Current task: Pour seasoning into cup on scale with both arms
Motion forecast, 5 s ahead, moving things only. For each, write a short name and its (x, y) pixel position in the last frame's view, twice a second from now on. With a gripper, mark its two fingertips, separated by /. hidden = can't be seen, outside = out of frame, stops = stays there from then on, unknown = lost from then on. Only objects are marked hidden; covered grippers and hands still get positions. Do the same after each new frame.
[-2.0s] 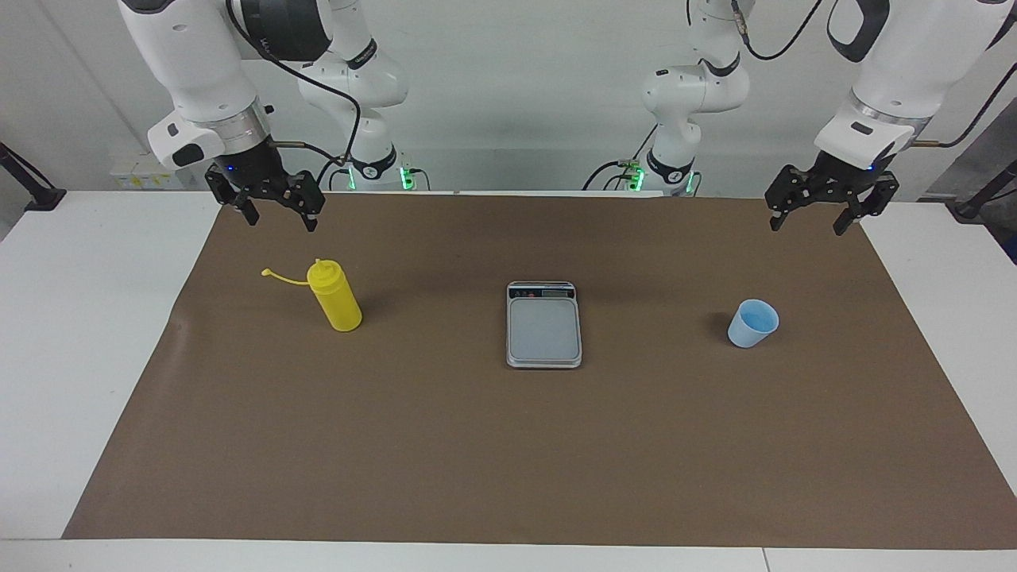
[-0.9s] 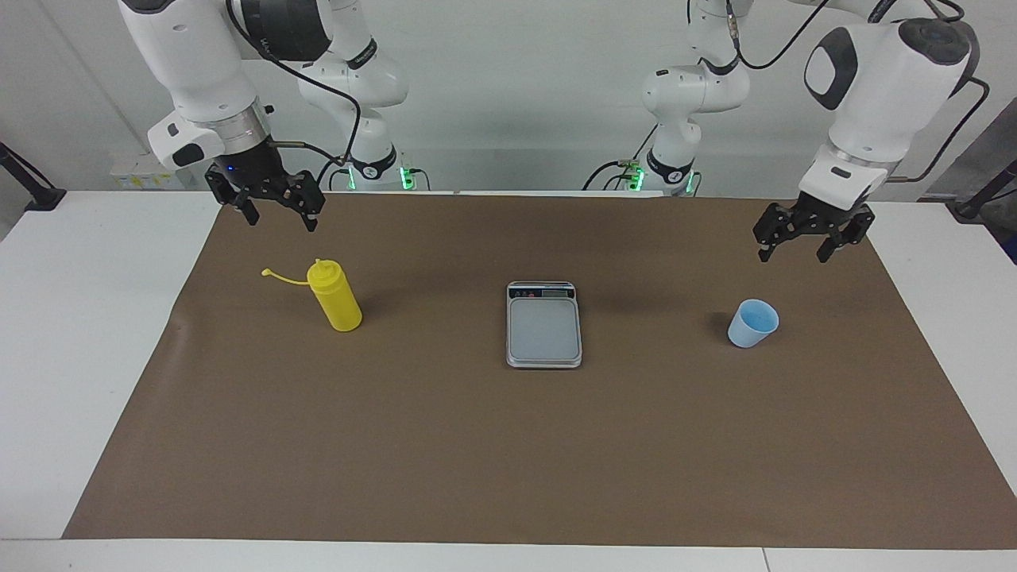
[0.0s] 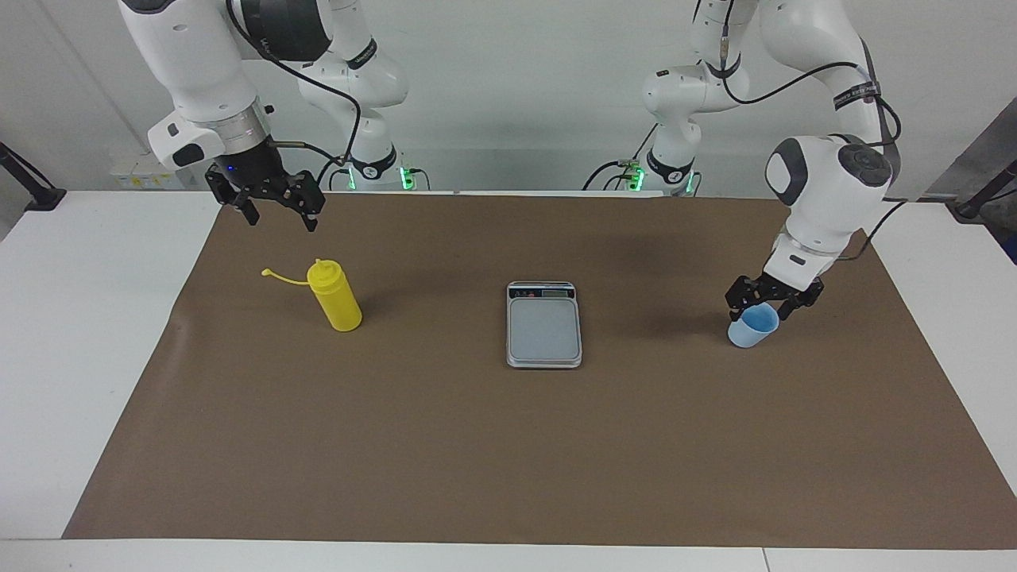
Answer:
light blue cup: (753, 323) (753, 323) (753, 324) (753, 325) (751, 328) (744, 331) (716, 332) (652, 320) (603, 294) (573, 305) (562, 313)
robot's left gripper: (737, 318)/(782, 316) (725, 327)/(769, 325) (713, 328)/(755, 327) (719, 330)/(746, 329) (730, 331)/(736, 331) (732, 332)/(735, 332) (697, 333)/(699, 332) (634, 320)/(636, 320) (581, 296)/(584, 295) (553, 309)/(555, 309) (542, 317)/(544, 317)

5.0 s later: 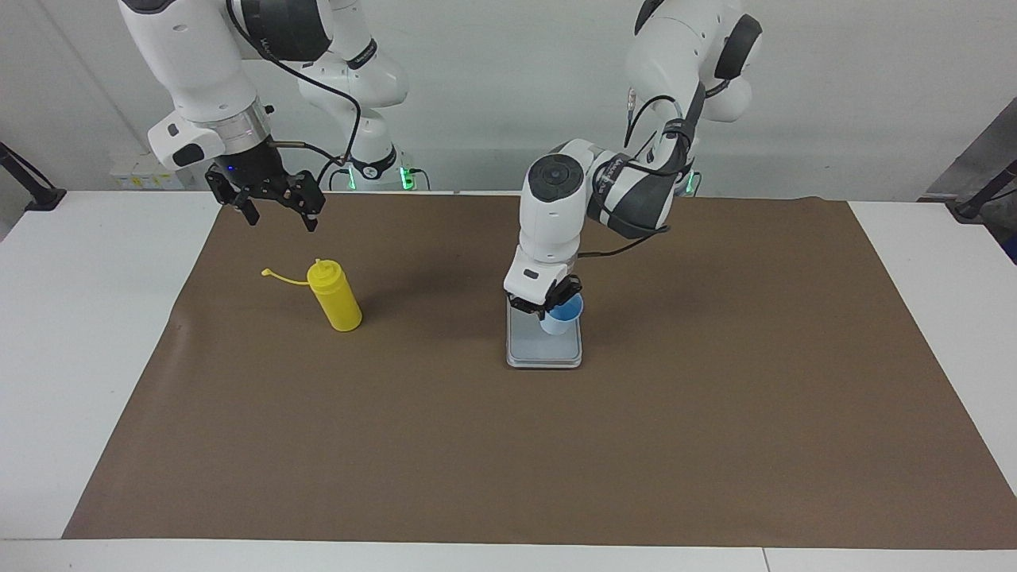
robot's left gripper: (541, 317)/(543, 317) (532, 320)/(533, 320) (529, 326)/(531, 325) (529, 326)/(532, 326) (522, 325)/(544, 319) (524, 321)/(548, 314) (565, 319)/(591, 311) (654, 312)/(683, 305) (737, 318)/(768, 314) (788, 312)/(820, 310) (778, 297)/(814, 296)
robot's right gripper: (256, 221)/(310, 227) (256, 221)/(310, 227) (256, 221)/(310, 227) (256, 221)/(310, 227) (256, 221)/(310, 227) (256, 221)/(310, 227) (254, 222)/(308, 226) (263, 242)/(316, 234) (271, 251)/(318, 233) (270, 257)/(313, 237) (266, 268)/(305, 243)

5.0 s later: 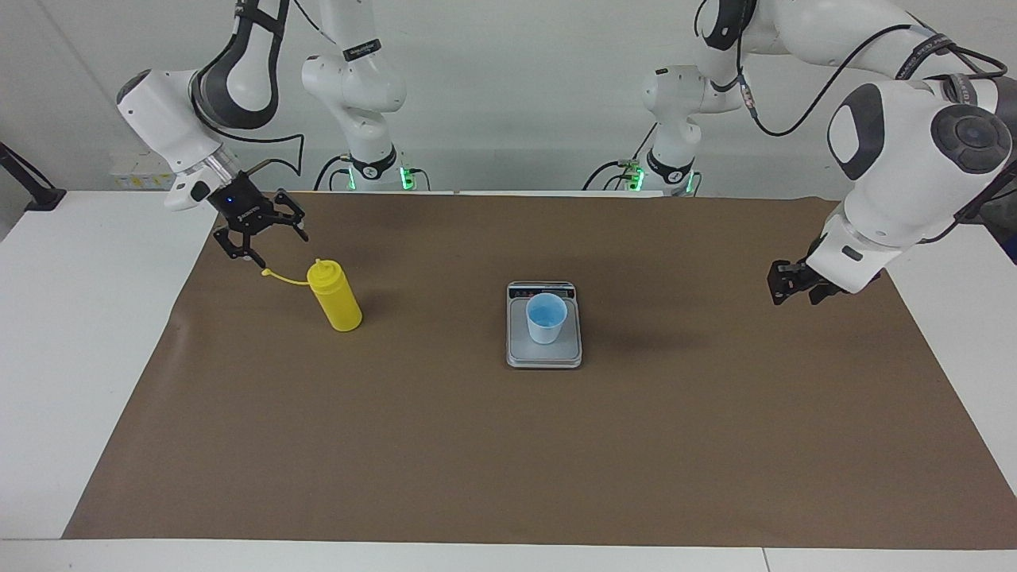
yellow squeeze bottle: (334, 296) (334, 296) (334, 296) (334, 296) (334, 295) (337, 294) (344, 294) (362, 297) (399, 297) (429, 294) (441, 292)
robot's left gripper: (779, 299)/(815, 298) (772, 269)/(808, 267) (772, 247)/(811, 245) (776, 229)/(822, 226) (772, 222)/(819, 219) stops
robot's right gripper: (266, 266)/(305, 241) (273, 288)/(307, 259) (288, 301)/(320, 269) (309, 306)/(338, 273) (333, 317)/(360, 283) (335, 318)/(361, 286) (344, 316)/(361, 294) (367, 319)/(382, 298) (402, 318)/(417, 299) (430, 317)/(444, 298) (437, 314)/(451, 296)

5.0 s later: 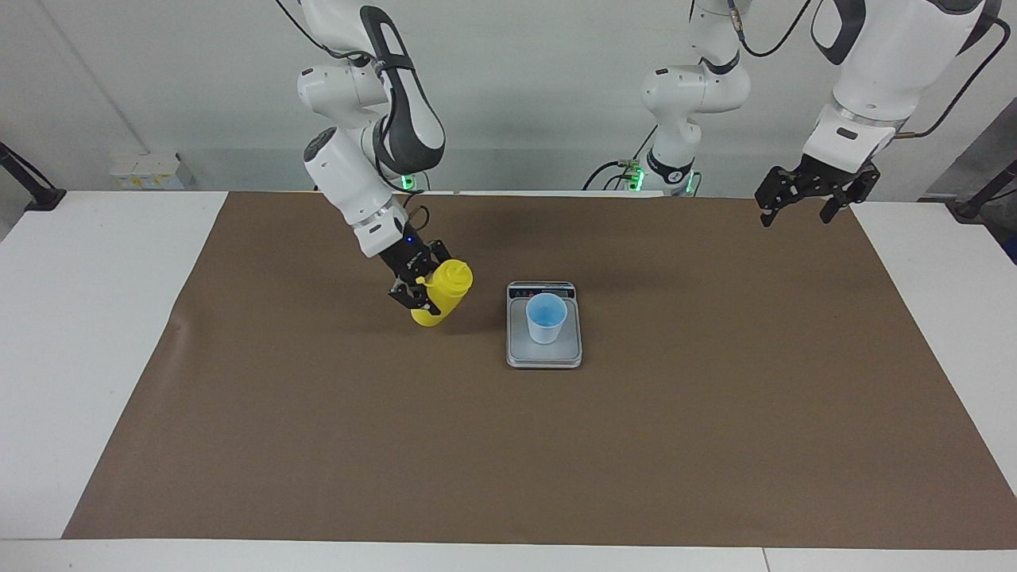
yellow squeeze bottle: (442, 292) (448, 292) (448, 295) (452, 304) (454, 309) (453, 311) (466, 315) (468, 316) (471, 314) stops
robot's right gripper: (438, 314)/(452, 296) (439, 314)/(453, 297) (437, 315)/(449, 299) (440, 325)/(448, 310) (441, 331)/(446, 316) (439, 330)/(442, 314) (455, 333)/(457, 319) (456, 333)/(458, 320) (456, 331)/(457, 318) (461, 328)/(460, 316) (463, 327)/(464, 315)

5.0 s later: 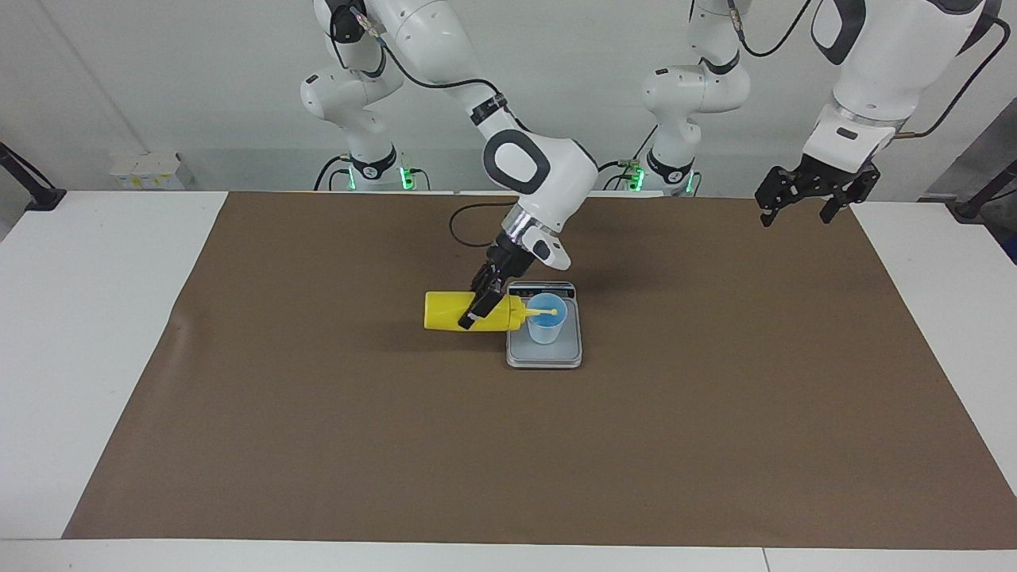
yellow squeeze bottle: (477, 311) (469, 308) (458, 314) (443, 327) (418, 332) (387, 335) (351, 329) (335, 326) stops
robot's right gripper: (463, 327)/(463, 315) (454, 323)/(460, 312) (449, 333)/(460, 320) (430, 348)/(444, 333) (414, 353)/(429, 336) (384, 357)/(400, 338) (351, 350)/(367, 330) (338, 347)/(352, 326) (331, 351)/(352, 322) (299, 348)/(327, 313) (268, 333)/(297, 299)

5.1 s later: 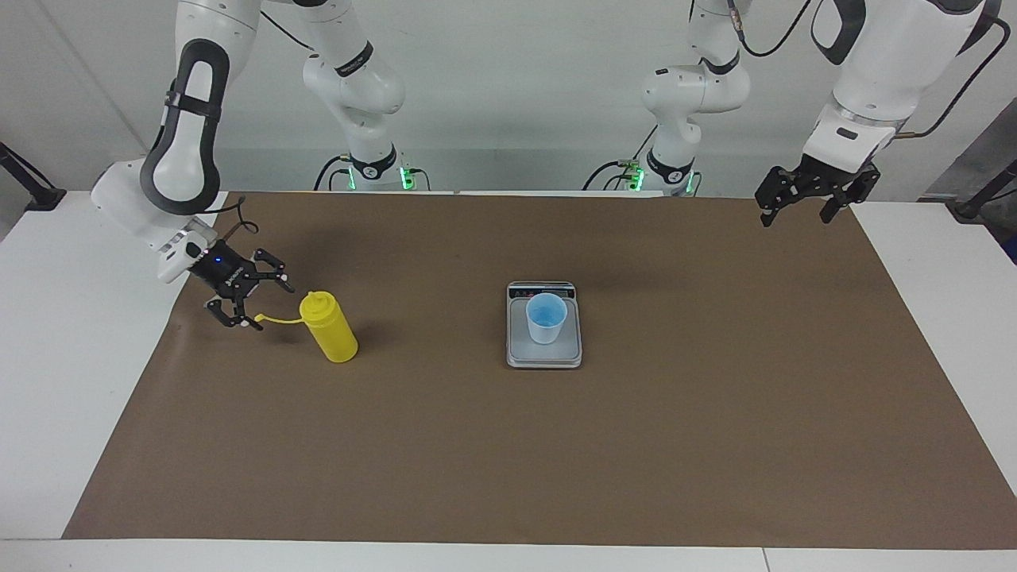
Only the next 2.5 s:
robot's right gripper: (262, 329)/(291, 294) (239, 309)/(276, 276) (236, 281)/(284, 261) (231, 256)/(285, 253) (216, 235)/(272, 241) (223, 229)/(279, 236)

